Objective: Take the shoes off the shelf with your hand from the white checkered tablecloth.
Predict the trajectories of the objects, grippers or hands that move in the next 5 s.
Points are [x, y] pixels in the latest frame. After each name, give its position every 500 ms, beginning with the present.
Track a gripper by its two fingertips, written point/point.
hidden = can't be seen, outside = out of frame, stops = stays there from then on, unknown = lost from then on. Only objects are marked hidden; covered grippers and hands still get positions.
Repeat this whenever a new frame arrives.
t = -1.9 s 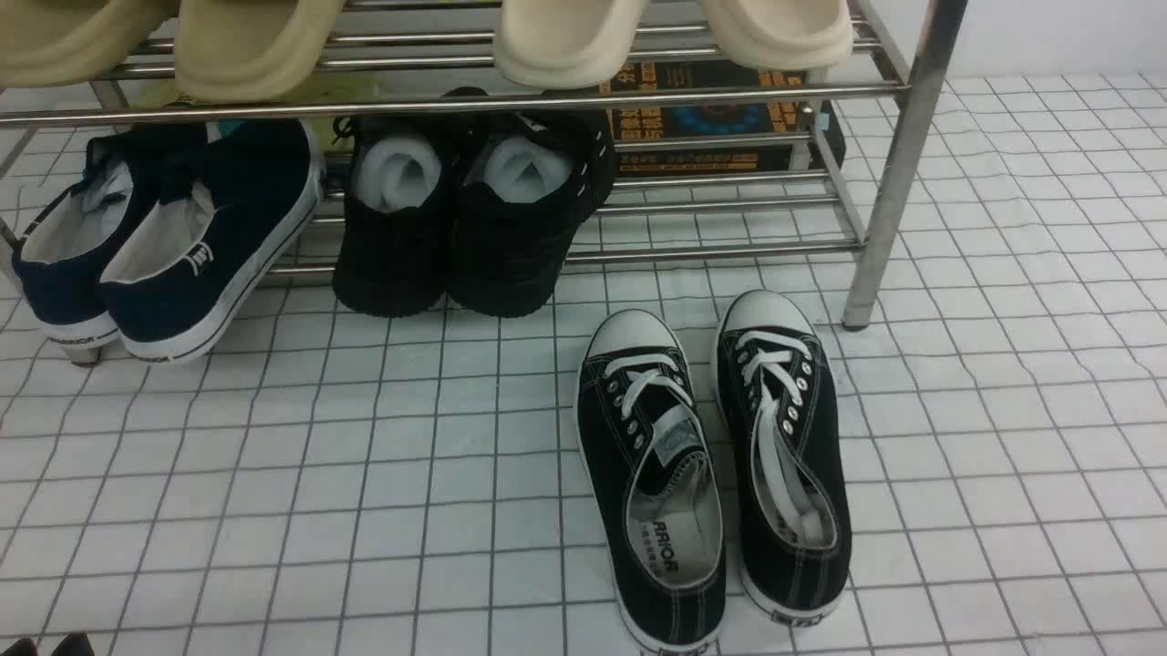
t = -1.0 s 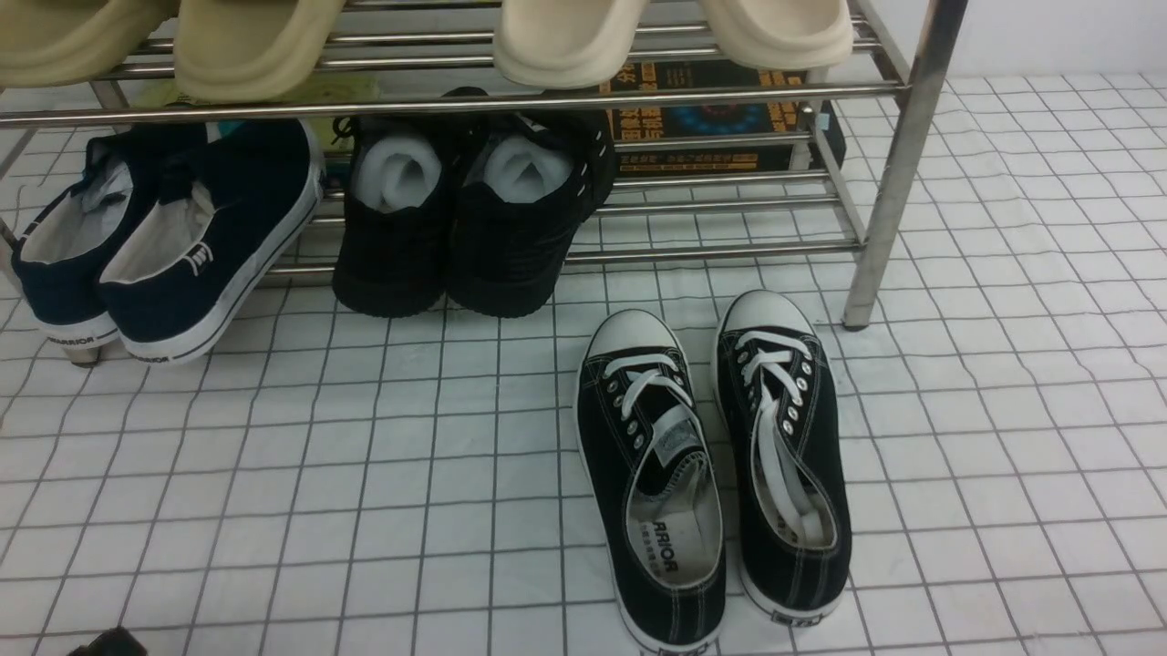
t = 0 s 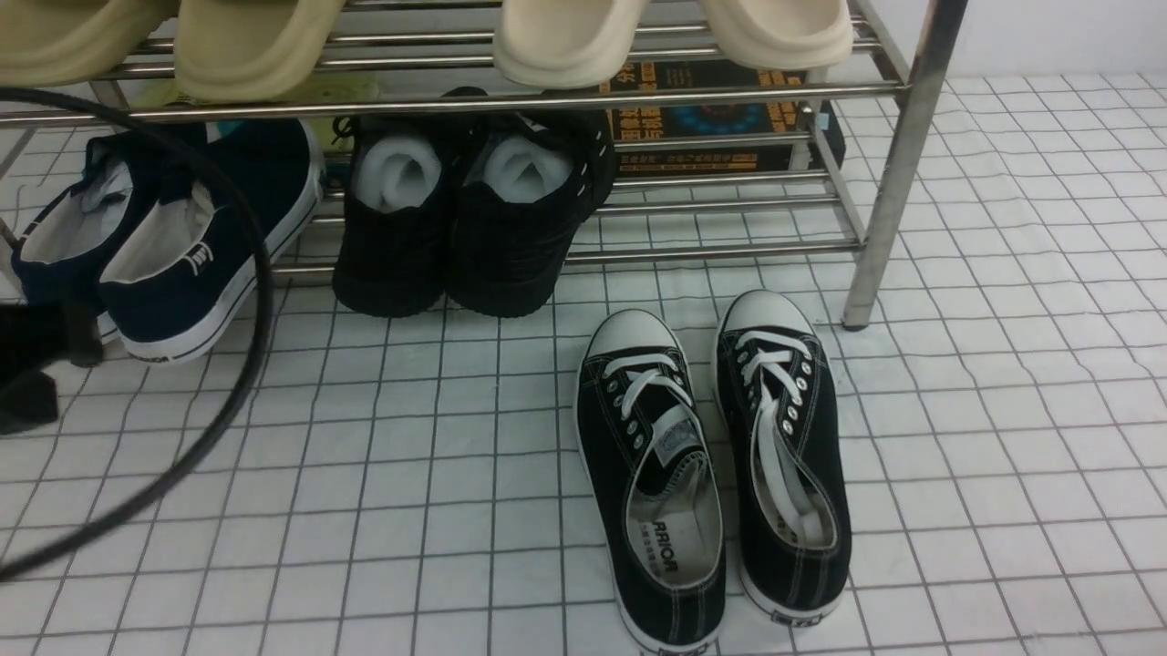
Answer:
navy slip-on shoe: [102, 230] [102, 230] [102, 230] [105, 227] [108, 224] [94, 234] [44, 347] [15, 507] [34, 517] [46, 523] [46, 523]
navy slip-on shoe: [215, 235] [215, 235] [215, 235] [217, 234] [218, 234] [224, 234] [226, 246] [232, 253] [232, 253] [231, 254] [219, 268]
robot's left gripper: [44, 407]/[45, 407] outside outside/[0, 205] [27, 282]/[64, 213] [47, 290]/[82, 234] [59, 300]/[64, 295] outside outside outside [53, 304]/[125, 261] [186, 324]/[231, 302]

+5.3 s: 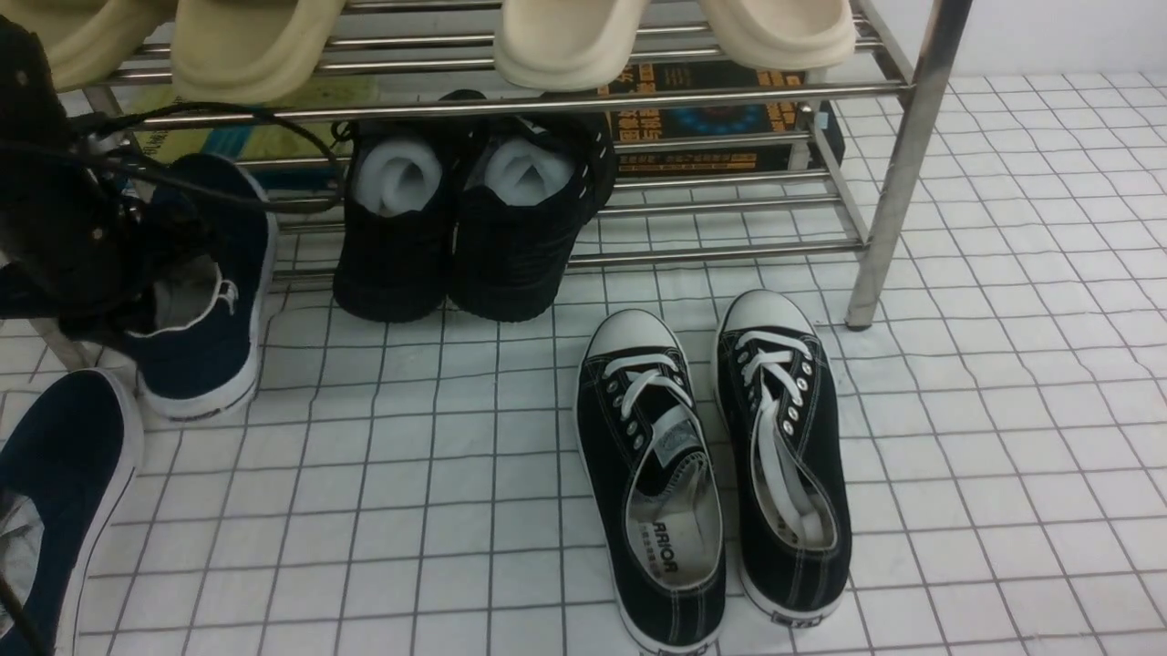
navy slip-on shoe: [202, 286] [142, 483] [153, 496] [175, 504] [205, 522] [174, 526] [179, 531] stops
robot's left gripper: [150, 339]/[153, 338] [60, 536]/[65, 534] [80, 578]/[96, 574] [132, 575]/[137, 575] [103, 572]/[107, 571] [77, 586]/[83, 585] [12, 596]/[77, 582] [136, 591]/[136, 591] [89, 576]/[92, 576] outside outside

